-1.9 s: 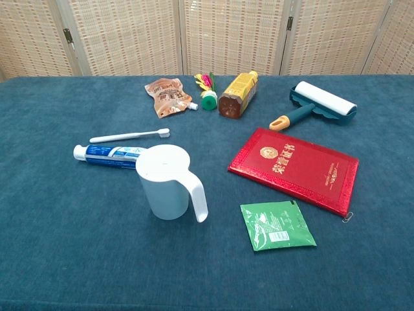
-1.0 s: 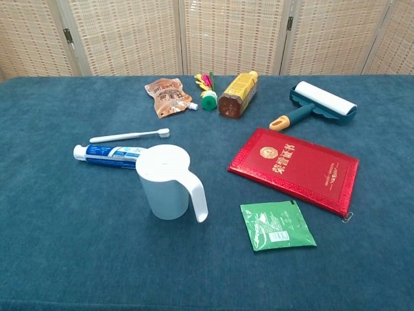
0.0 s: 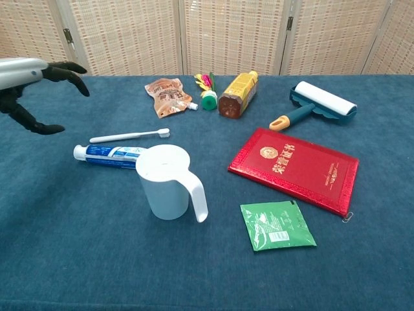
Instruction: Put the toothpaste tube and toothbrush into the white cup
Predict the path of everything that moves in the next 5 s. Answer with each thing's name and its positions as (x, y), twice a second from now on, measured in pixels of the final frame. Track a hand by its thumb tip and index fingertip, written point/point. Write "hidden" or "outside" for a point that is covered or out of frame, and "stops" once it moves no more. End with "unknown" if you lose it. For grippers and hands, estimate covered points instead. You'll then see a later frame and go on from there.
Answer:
blue and white toothpaste tube: (116, 157) (116, 157) (116, 157) (116, 157) (117, 155) (120, 133) (117, 94) (125, 70) (145, 85) (159, 107) (161, 134)
five-fingered robot hand: (63, 129)/(88, 95) (116, 147)/(139, 119) (129, 163)/(148, 139) (132, 170)/(146, 148) (134, 165)/(142, 146) (129, 135)/(132, 117) (112, 91)/(111, 74) (121, 62)/(121, 46) (142, 79)/(145, 61) (157, 105)/(164, 85) (156, 134)/(171, 110)

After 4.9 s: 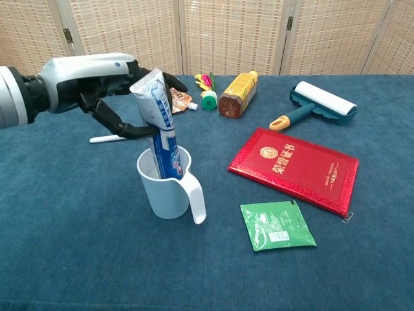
blue and white toothpaste tube: (162, 132) (158, 142) (154, 149) (149, 151) stops
white toothbrush: (131, 135) (131, 135) (131, 135) (131, 135) (131, 135) (131, 135) (131, 135) (131, 135) (129, 142) (128, 143) (134, 148)
five-fingered robot hand: (158, 131)/(169, 111) (152, 144)/(177, 109) (135, 134)/(167, 91) (97, 88)/(123, 55) (81, 78)/(95, 62) (99, 107)/(110, 93) (117, 130)/(127, 113) (131, 143)/(137, 128) (139, 152)/(143, 139) (135, 150)/(142, 134) (137, 158)/(143, 142)

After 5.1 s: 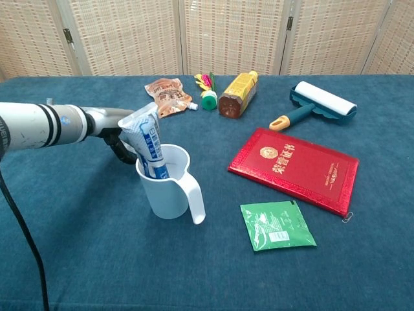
blue and white toothpaste tube: (149, 150) (149, 150) (149, 150) (149, 150) (149, 150) (149, 150) (149, 150) (149, 150) (149, 150) (140, 155) (138, 160)
white toothbrush: (136, 150) (136, 151) (136, 152) (137, 152) (137, 147) (129, 117) (135, 72) (165, 64) (186, 91) (175, 107) (170, 116)
five-fingered robot hand: (138, 161)/(144, 146) (127, 152)/(138, 136) (126, 152)/(136, 138) (127, 152)/(134, 141) (127, 149)/(132, 138) (125, 123)/(130, 111) (134, 79)/(136, 69) (166, 68)/(167, 58) (188, 97)/(190, 86) (176, 111)/(179, 98) (172, 121)/(175, 108)

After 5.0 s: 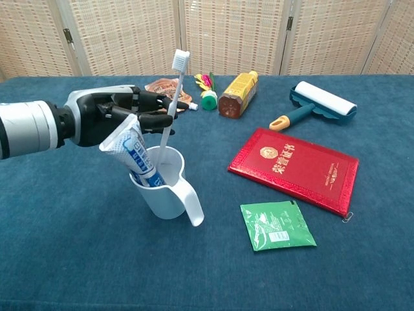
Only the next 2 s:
blue and white toothpaste tube: (138, 160) (141, 157) (146, 152) (149, 149) (149, 149)
white toothbrush: (170, 116) (178, 168) (182, 163) stops
five-fingered robot hand: (172, 121)/(175, 108) (173, 103)/(188, 75) (138, 69)/(151, 40) (60, 82)/(72, 52) outside

